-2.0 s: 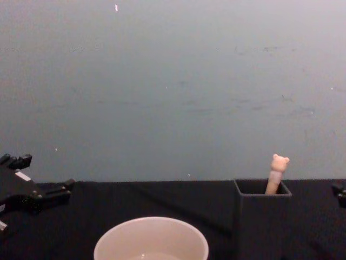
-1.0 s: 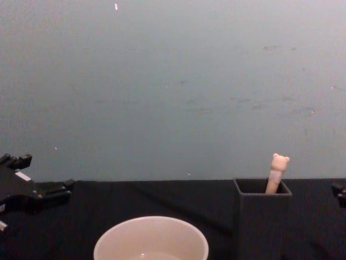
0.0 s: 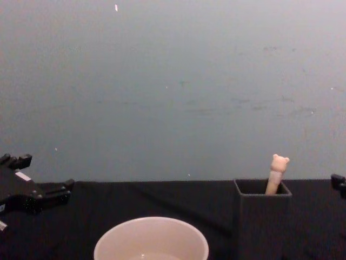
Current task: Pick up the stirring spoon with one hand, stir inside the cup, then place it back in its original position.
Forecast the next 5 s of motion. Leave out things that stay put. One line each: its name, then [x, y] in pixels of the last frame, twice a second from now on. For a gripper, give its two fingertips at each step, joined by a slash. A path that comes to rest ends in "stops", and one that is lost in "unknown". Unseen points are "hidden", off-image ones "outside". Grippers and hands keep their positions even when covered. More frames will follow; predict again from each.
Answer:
metal spoon with bear-topped beige handle: [267, 209] [267, 209] [267, 209] [267, 209] [267, 209] [267, 209] [267, 209] [268, 209] [269, 209] [269, 208] [272, 186]
robot's right gripper: [337, 181]/outside [320, 182]/outside [283, 179]/[313, 165] [261, 176]/[292, 163] [259, 174]/[290, 164] [258, 175]/[289, 165] [260, 174]/[287, 165] [267, 172]/[280, 167] [272, 171]/[279, 169] [271, 171]/[278, 169] [276, 145]/[283, 144]

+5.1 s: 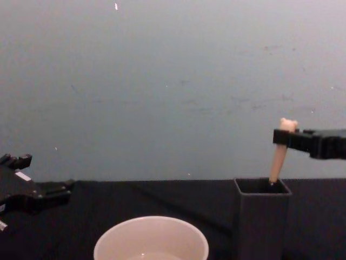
metal spoon with bear-topped beige handle: [272, 180] [274, 133] [253, 114] [208, 147] [172, 194] [145, 214] [140, 211] [161, 206] [185, 213] [148, 235] [136, 216]
robot's right gripper: [279, 137]/[286, 135] [288, 86]/[294, 86] [271, 52]/[277, 53] [214, 98]/[221, 97] [174, 145]/[182, 142] [140, 167]/[149, 162] [131, 167]/[139, 163] [164, 157]/[172, 153] [184, 165]/[191, 161] [146, 185]/[154, 179] [125, 174]/[133, 169]

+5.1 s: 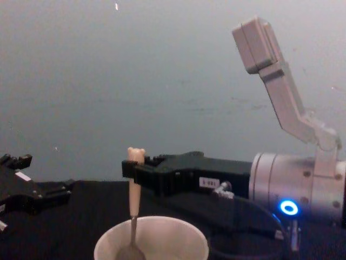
metal spoon with bear-topped beige handle: [134, 212] [166, 202] [179, 212] [157, 223] [147, 217] [167, 218] [177, 217] [148, 211] [158, 202] [177, 209] [180, 203]
robot's right gripper: [127, 169]/[136, 165] [162, 151]/[171, 148] [187, 162]/[194, 159] [146, 179]/[154, 174] [142, 164]/[150, 161] [178, 159]/[185, 157] [175, 174]/[183, 170] [134, 178]/[143, 174] [149, 153]/[158, 151] [177, 158]/[185, 155] [164, 167]/[173, 164]

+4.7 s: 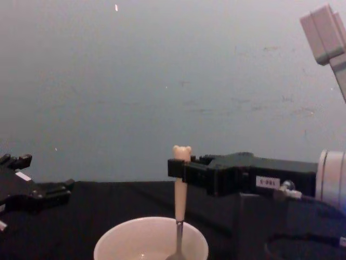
metal spoon with bear-topped beige handle: [180, 216] [181, 194] [182, 172] [216, 134] [263, 120] [276, 131] [270, 165] [267, 190] [267, 198] [269, 202] [270, 207]
robot's right gripper: [174, 166]/[182, 163] [161, 161]/[169, 159] [173, 128]/[181, 127] [225, 77]/[233, 79] [283, 54]/[289, 57] [284, 82]/[290, 83] [272, 119]/[279, 119] [265, 148]/[272, 147] [265, 155]/[272, 154] [263, 155]/[273, 153] [254, 155]/[279, 151]

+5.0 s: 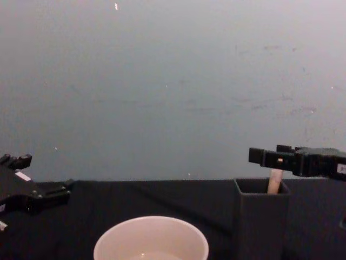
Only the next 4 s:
robot's right gripper: [254, 155]/[279, 151] [268, 105]/[305, 102] [316, 90]/outside [322, 152]/outside [322, 149]/outside stops

